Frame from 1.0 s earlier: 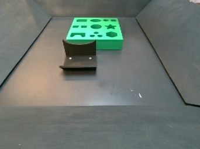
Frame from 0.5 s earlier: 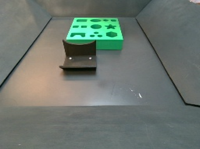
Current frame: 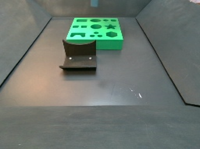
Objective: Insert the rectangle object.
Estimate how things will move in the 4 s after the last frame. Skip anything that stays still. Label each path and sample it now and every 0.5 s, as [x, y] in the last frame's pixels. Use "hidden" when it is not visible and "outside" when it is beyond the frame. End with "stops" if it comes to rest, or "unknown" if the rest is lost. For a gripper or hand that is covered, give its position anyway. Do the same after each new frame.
blue rectangular peg: [94, 1] [90, 4] [90, 3] [90, 2] [88, 4] [86, 6] [85, 8] [83, 9] [82, 10]

